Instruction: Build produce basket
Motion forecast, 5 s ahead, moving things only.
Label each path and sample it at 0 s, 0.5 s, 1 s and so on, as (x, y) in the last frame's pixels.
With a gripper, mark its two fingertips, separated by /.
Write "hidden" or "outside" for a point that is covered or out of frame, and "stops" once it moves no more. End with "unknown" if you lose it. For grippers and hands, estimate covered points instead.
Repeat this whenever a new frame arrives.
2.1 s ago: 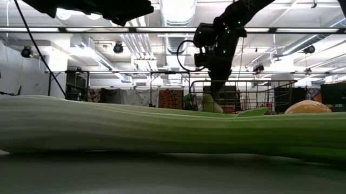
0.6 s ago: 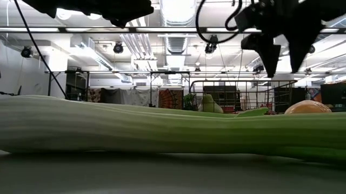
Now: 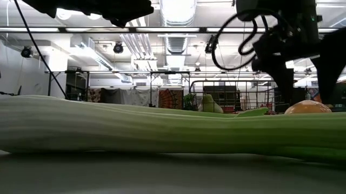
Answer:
golden bread roll: (308, 116) (299, 116) (279, 105) (235, 64) (211, 43) (212, 53) (229, 82) (235, 102) (236, 103) stops
robot's left gripper: (152, 8)/(150, 3) (152, 8)/(150, 3) (152, 8)/(150, 3) (152, 8)/(150, 3) (152, 8)/(150, 3) (154, 7)/(153, 5) (152, 13)/(152, 14) (152, 14)/(152, 14) (152, 15)/(152, 15) (152, 17)/(152, 16) (149, 30)/(150, 25)
robot's right gripper: (324, 102)/(291, 103) (321, 119)/(293, 118) (299, 106)/(280, 106) (250, 63)/(236, 68) (219, 43)/(214, 41) (220, 54)/(219, 51) (234, 81)/(236, 80) (239, 102)/(240, 100) (239, 103)/(240, 100) (237, 87)/(240, 85) (217, 48)/(219, 50)

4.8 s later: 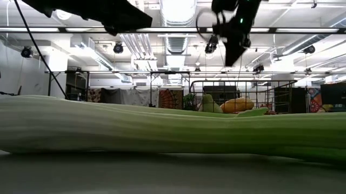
robot's left gripper: (150, 24)/(151, 20) (125, 65)/(130, 62) (72, 99)/(77, 102) (64, 108)/(72, 117) (65, 114)/(72, 121) (73, 117)/(74, 117) (94, 97)/(94, 97) (128, 63)/(128, 63) (138, 80)/(138, 80) (155, 106)/(152, 115) (157, 121)/(154, 129)
robot's right gripper: (227, 65)/(230, 65) (218, 29)/(216, 34) (219, 33)/(216, 38) (219, 35)/(216, 41) (220, 37)/(217, 43) (223, 44)/(220, 49) (225, 50)/(222, 55) (220, 40)/(217, 48) (214, 46)/(212, 51) (215, 44)/(212, 51) (216, 46)/(213, 53)

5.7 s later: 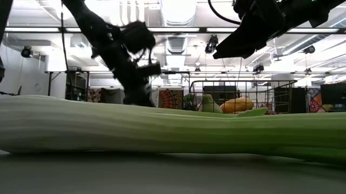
golden bread roll: (237, 106) (237, 106) (237, 106) (237, 106) (237, 106) (237, 106) (238, 105) (242, 104) (246, 102) (250, 101) (250, 101)
dark grape bunch: hidden hidden (159, 71) (159, 66) (161, 63) (177, 58) (201, 47) (210, 67) (219, 87) (226, 102) (226, 102)
robot's left gripper: (156, 113)/(156, 113) (162, 71)/(162, 71) (171, 39)/(171, 39) (176, 27)/(176, 27) (175, 29)/(176, 28) (161, 16)/(161, 14) (150, 13)/(150, 10) (149, 14)/(149, 11) (149, 15)/(149, 12) (149, 15)/(149, 12) (149, 21)/(147, 12)
robot's right gripper: (217, 49)/(214, 55) (207, 41)/(205, 47) (178, 47)/(182, 51) (166, 46)/(169, 49) (168, 49)/(168, 49) (182, 44)/(183, 44) (211, 35)/(211, 35) (229, 70)/(229, 70) (227, 87)/(228, 87) (224, 83)/(230, 81) (223, 63)/(228, 63)

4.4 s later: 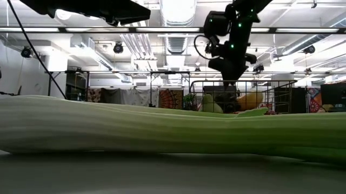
celery bunch: (181, 129) (181, 129) (181, 129) (181, 129) (181, 129) (180, 130) (178, 130) (177, 130) (180, 123) (192, 82) (199, 47)
robot's left gripper: (149, 15)/(149, 12) (148, 19)/(147, 12) (160, 32)/(157, 22) (162, 48)/(154, 36) (146, 92)/(117, 77) (138, 123)/(110, 121) (136, 112)/(114, 108) (118, 104)/(82, 84) (111, 130)/(75, 126) (120, 104)/(115, 104) (165, 41)/(163, 40)
robot's right gripper: (226, 86)/(231, 84) (223, 67)/(229, 66) (223, 45)/(225, 48) (230, 41)/(229, 46) (235, 47)/(233, 51) (236, 48)/(233, 52) (236, 48)/(233, 52) (236, 49)/(234, 53) (236, 49)/(234, 53) (233, 46)/(229, 48) outside/(221, 2)

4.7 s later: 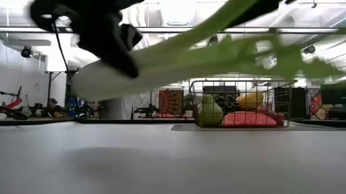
celery bunch: (199, 57) (199, 41) (199, 25) (198, 21) (195, 19) (187, 15) (186, 15) (186, 14) (183, 11) (177, 8) (170, 5)
robot's left gripper: (140, 76)/(138, 76) (171, 30)/(170, 30) (176, 30)/(176, 30) (176, 30)/(176, 30) (170, 31)/(169, 31) (159, 19)/(158, 19) stops
robot's right gripper: (226, 26)/(222, 29) outside (219, 4)/(219, 10) (214, 22)/(213, 23) (214, 15)/(212, 20) (209, 24)/(209, 28) (204, 26)/(206, 31) (204, 26)/(206, 32) (204, 23)/(205, 30) (189, 10)/(189, 18) (192, 10)/(198, 13)

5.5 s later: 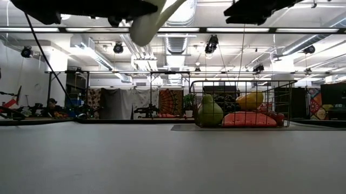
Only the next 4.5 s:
celery bunch: (160, 2) (161, 2) (161, 2) (162, 2) (163, 3) (177, 8) (210, 23) (232, 61) (231, 80) (230, 86)
robot's left gripper: (155, 9)/(156, 8) outside (163, 0)/outside (163, 6)/(164, 4) (163, 10)/(164, 6) (160, 15)/(164, 5) stops
robot's right gripper: (224, 15)/(226, 21) outside/(205, 2) outside outside outside outside (196, 20)/(197, 20) (221, 68)/(222, 68) (221, 87)/(222, 87) (221, 92)/(224, 90)

